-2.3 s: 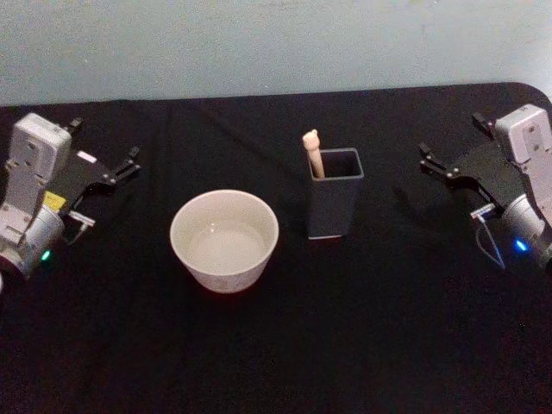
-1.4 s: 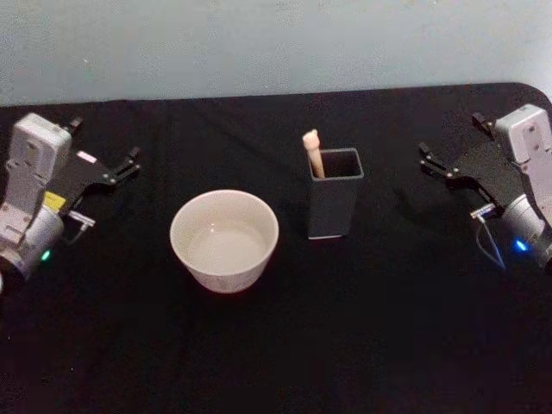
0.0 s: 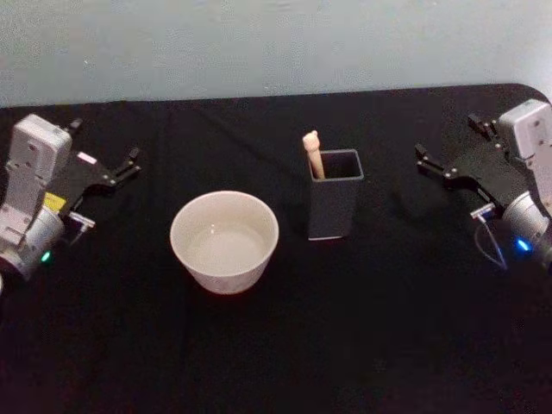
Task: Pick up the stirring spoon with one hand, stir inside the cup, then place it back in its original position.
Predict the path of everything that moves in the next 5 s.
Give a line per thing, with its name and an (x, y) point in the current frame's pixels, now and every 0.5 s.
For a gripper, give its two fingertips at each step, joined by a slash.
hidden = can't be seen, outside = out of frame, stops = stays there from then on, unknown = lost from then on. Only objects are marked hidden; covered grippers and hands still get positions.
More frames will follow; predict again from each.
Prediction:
robot's right gripper: (420, 145)/(471, 117) (393, 132)/(442, 103) (340, 142)/(383, 109) (309, 157)/(350, 122) (298, 156)/(338, 123) (294, 152)/(335, 120) (292, 153)/(332, 122) (291, 154)/(331, 123) (296, 150)/(326, 126) (306, 142)/(318, 133) (308, 141)/(317, 134)

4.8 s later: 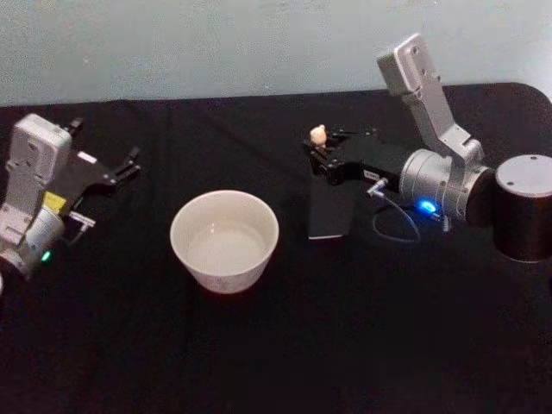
metal spoon with beige handle: (321, 177) (321, 177) (330, 148) (333, 120) (321, 102) (298, 102) (258, 141) (235, 178) (231, 186) (226, 193) (224, 199)
robot's right gripper: (308, 141)/(317, 134) (309, 138)/(319, 131) (323, 107)/(333, 100) (330, 70)/(341, 63) (328, 42)/(339, 34) (288, 54)/(299, 44) (244, 99)/(254, 88) (220, 147)/(229, 134) (217, 168)/(225, 156) (209, 171)/(217, 160) (210, 161)/(218, 151)

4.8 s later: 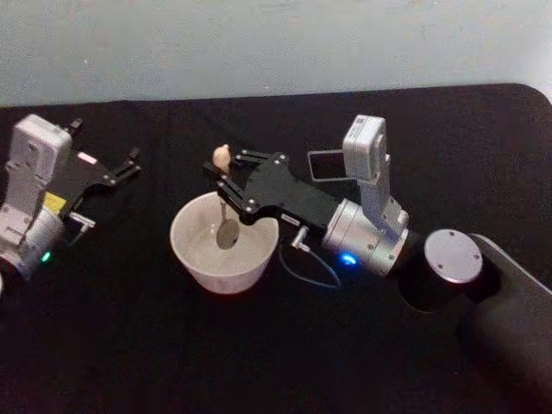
metal spoon with beige handle: (223, 198) (226, 201) (230, 205) (239, 211) (237, 219) (219, 222) (210, 211) (223, 192) (236, 195) (243, 209) (234, 222)
robot's right gripper: (209, 162)/(217, 151) (210, 166)/(218, 156) (217, 168)/(225, 158) (228, 171)/(236, 161) (225, 186)/(233, 175) (204, 190)/(212, 178) (194, 180)/(202, 169) (209, 159)/(218, 150) (224, 162)/(233, 153) (232, 177)/(240, 167) (216, 191)/(224, 181)

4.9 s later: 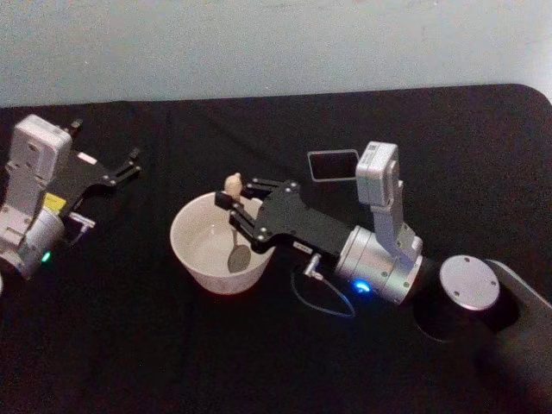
metal spoon with beige handle: (235, 224) (231, 213) (227, 201) (228, 204) (233, 215) (236, 222) (230, 212) (224, 202) (228, 198) (237, 188) (260, 166)
robot's right gripper: (220, 191)/(228, 180) (198, 187)/(205, 177) (202, 166)/(210, 156) (220, 161)/(229, 151) (231, 172)/(239, 162) (220, 197)/(228, 186) (198, 193)/(206, 181) (202, 169)/(210, 158) (216, 165)/(224, 156) (222, 153)/(231, 143) (233, 121)/(243, 110)

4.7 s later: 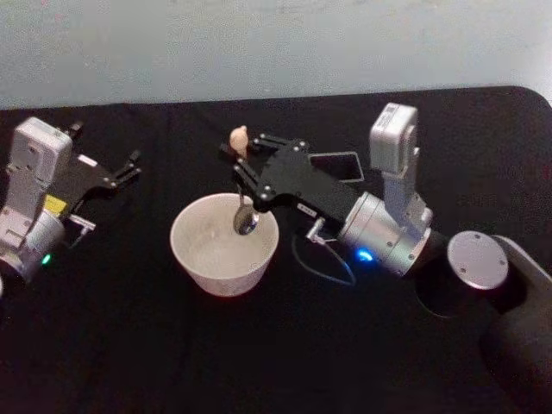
metal spoon with beige handle: (241, 181) (273, 156) (305, 131) (331, 111) (333, 111) (332, 131) (330, 155) (331, 167) (332, 168) (335, 171) (338, 175)
robot's right gripper: (225, 141)/(234, 131) (245, 106)/(255, 95) (292, 67)/(303, 56) (322, 61)/(334, 52) (323, 64)/(334, 56) (317, 90)/(328, 82) (317, 121)/(327, 113) (321, 128)/(332, 121) (324, 129)/(335, 123) (317, 131)/(339, 117) (307, 138)/(348, 111)

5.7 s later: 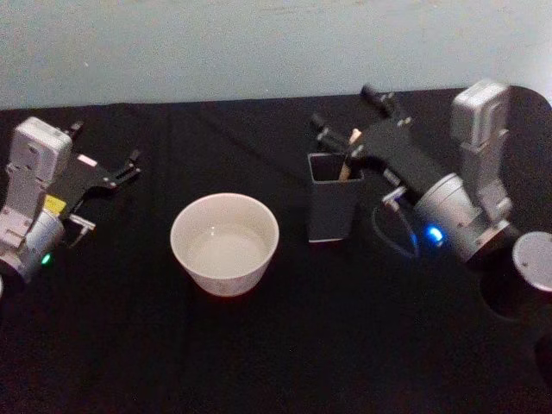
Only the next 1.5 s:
robot's right gripper: (318, 111)/(368, 82) (395, 86)/(450, 70) (386, 139)/(435, 122) (386, 138)/(435, 121)

